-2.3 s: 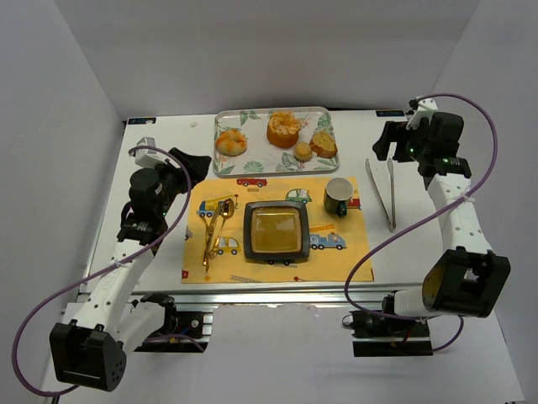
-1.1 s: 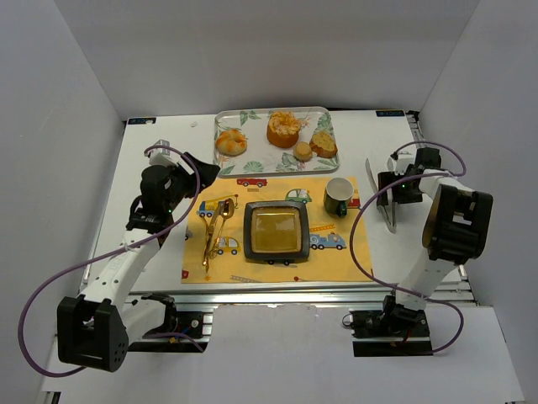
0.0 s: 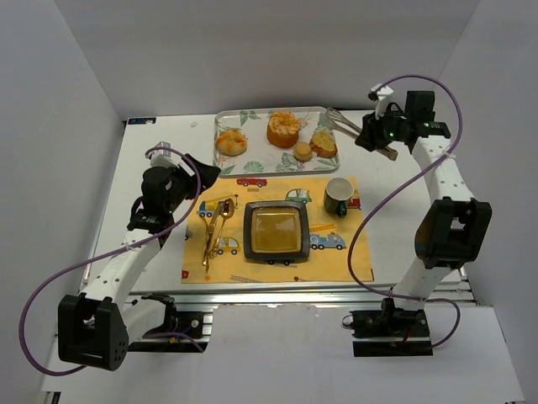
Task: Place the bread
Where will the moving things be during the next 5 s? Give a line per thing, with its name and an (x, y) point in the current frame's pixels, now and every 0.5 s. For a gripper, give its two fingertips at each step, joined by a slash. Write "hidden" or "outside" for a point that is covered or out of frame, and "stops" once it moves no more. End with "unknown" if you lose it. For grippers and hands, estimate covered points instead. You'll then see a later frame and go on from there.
metal tongs: (360, 135) (329, 145) (314, 143) (309, 141) (306, 141) (305, 141) (303, 141) (306, 138) (308, 142) (312, 173) (319, 220)
large round orange bread: (283, 130) (283, 130) (283, 130) (282, 129) (281, 129) (280, 128) (279, 128) (280, 128) (275, 133) (265, 165) (272, 220)
robot's right gripper: (355, 142)/(363, 136) (326, 155)/(332, 148) (316, 150)/(321, 141) (314, 148)/(320, 138) (313, 145)/(319, 134) (313, 142)/(319, 130) (310, 146)/(315, 135) (312, 141)/(314, 138) (312, 143)/(314, 141) (321, 183)/(321, 179) (325, 227)/(326, 216)

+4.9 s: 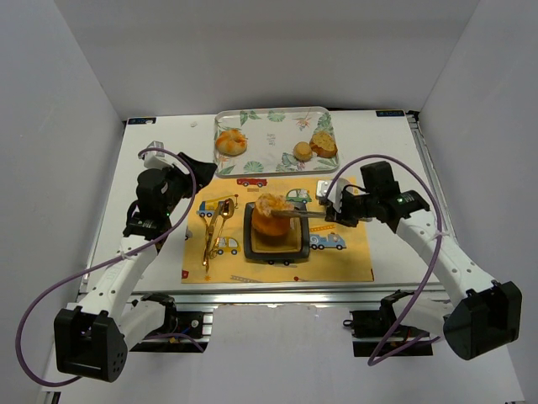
metal tongs: (319, 215) (313, 216) (311, 178) (318, 155) (329, 158) (329, 158) (328, 157) (326, 154) (325, 153) (327, 177) (332, 204)
large round orange bread: (272, 215) (274, 226) stops
small round bun: (303, 151) (303, 151) (303, 151) (303, 151) (303, 151) (303, 151) (303, 151) (299, 147) (290, 144) (282, 165) (288, 191)
robot's right gripper: (325, 218)/(325, 213) (324, 227)/(325, 213) (312, 169)/(315, 162) (330, 158)/(334, 149) (334, 167)/(338, 157) (337, 164)/(341, 154) (335, 162)/(338, 153) (335, 161)/(337, 156) (329, 151)/(331, 146) (331, 191)/(333, 187) (335, 216)/(338, 213)

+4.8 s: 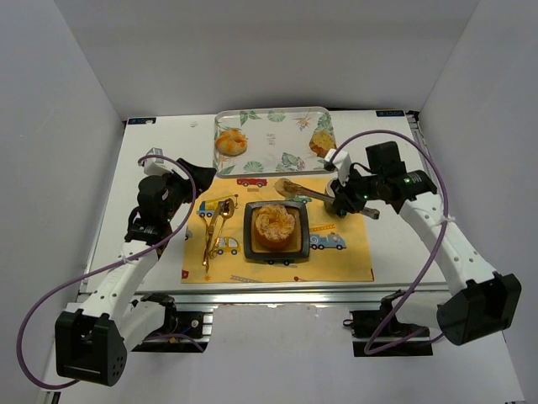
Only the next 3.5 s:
metal tongs: (331, 200) (334, 211) (335, 215) (335, 219) (342, 192) (364, 167) (389, 193) (387, 196)
small round bun: (284, 187) (294, 198) (294, 207) (294, 216) stops
robot's left gripper: (199, 178)/(214, 169) (200, 178)/(214, 169) (199, 177)/(213, 168) (199, 177)/(214, 168) (201, 177)/(214, 168) (231, 184)/(231, 184) (233, 201)/(246, 197) (229, 199)/(243, 195)
robot's right gripper: (334, 205)/(336, 201) (336, 216)/(339, 214) (336, 225)/(338, 223) (334, 225)/(341, 220) (336, 202)/(338, 199) (374, 164)/(376, 163) (383, 200)/(396, 198) (386, 180)/(411, 172)

